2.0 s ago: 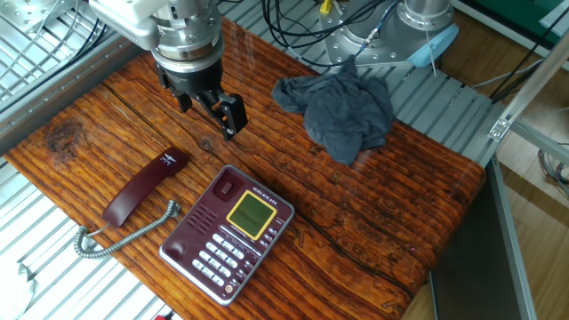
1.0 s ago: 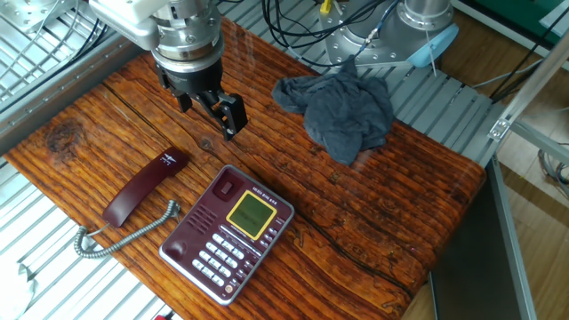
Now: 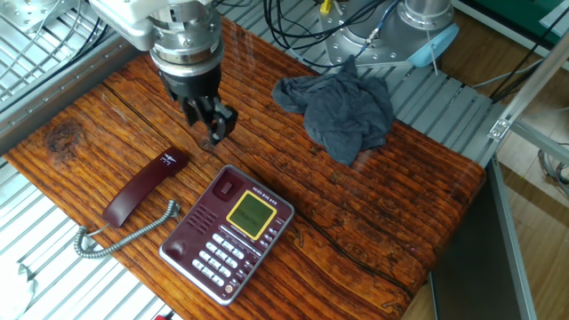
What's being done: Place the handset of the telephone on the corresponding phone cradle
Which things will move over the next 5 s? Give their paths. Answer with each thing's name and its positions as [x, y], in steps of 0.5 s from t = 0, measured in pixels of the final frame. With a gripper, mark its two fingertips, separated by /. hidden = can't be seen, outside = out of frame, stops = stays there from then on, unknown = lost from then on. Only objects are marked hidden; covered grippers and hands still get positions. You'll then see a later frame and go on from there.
gripper: [206, 127]/[206, 127] [206, 133]/[205, 133] [194, 123]/[194, 123] [176, 131]/[176, 131] [175, 132]/[175, 131] [182, 130]/[182, 130] [184, 128]/[184, 128] [180, 123]/[180, 123] [170, 126]/[170, 126] [166, 127]/[166, 126] [152, 128]/[151, 128]

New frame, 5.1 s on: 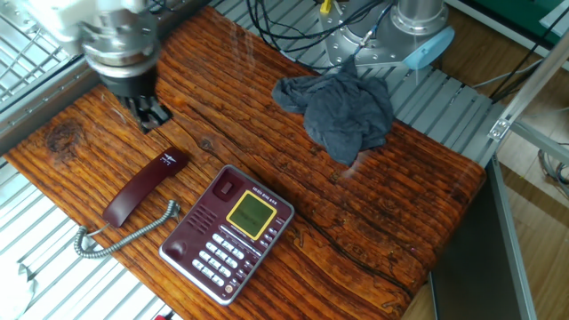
gripper: [148, 127]/[147, 126] [138, 126]/[138, 126] [139, 140]/[138, 139] [145, 150]/[140, 146] [148, 158]/[135, 147] [147, 162]/[125, 145] [149, 165]/[117, 142] [149, 167]/[114, 143] [150, 168]/[115, 145] [151, 171]/[117, 147] [154, 176]/[121, 154]

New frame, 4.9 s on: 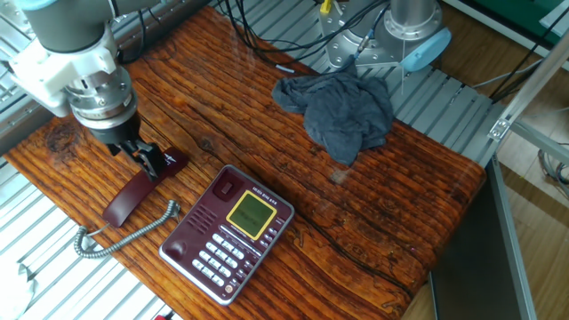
gripper: [154, 176]/[120, 153] [156, 180]/[123, 158] [154, 183]/[122, 161] [157, 186]/[127, 165] [160, 186]/[131, 166] [159, 186]/[129, 166] [159, 187]/[130, 168] [159, 187]/[130, 168] [168, 184]/[140, 166] stops

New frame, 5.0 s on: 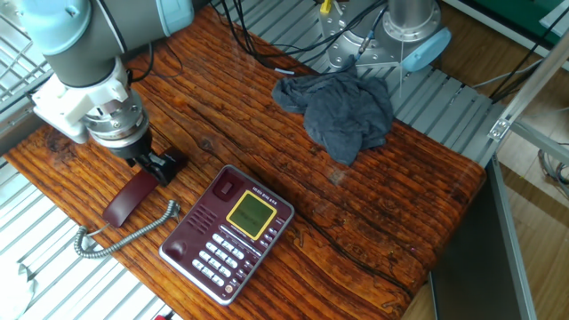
maroon telephone handset: [144, 186] [144, 186] [144, 186] [144, 186] [144, 186] [142, 185] [143, 181] [143, 178] [145, 177] [148, 176] [152, 176]
gripper: [166, 183]/[138, 164] [165, 186]/[138, 168] [164, 187]/[140, 171] [162, 188]/[141, 173] [161, 187]/[142, 174] [160, 186]/[142, 173] [159, 184]/[143, 172] [159, 180]/[143, 168] [159, 175]/[144, 164] [161, 174]/[148, 163] [165, 176]/[153, 165]

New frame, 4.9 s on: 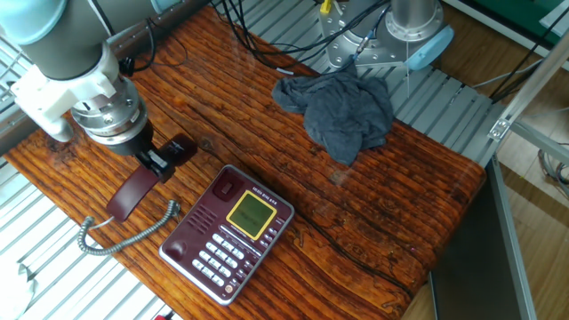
maroon telephone handset: [150, 175] [157, 179] [166, 183] [174, 189] [184, 194] [194, 198] [199, 205] [201, 209] [199, 210] [195, 213] [194, 215]
gripper: [164, 175]/[151, 164] [171, 178]/[159, 168] [177, 181]/[166, 170] [186, 188]/[174, 177] [197, 194]/[186, 184] [206, 195]/[194, 185] [212, 198]/[200, 189] [213, 206]/[201, 197] [212, 208]/[200, 199] [208, 211]/[194, 201] [208, 213]/[195, 203]

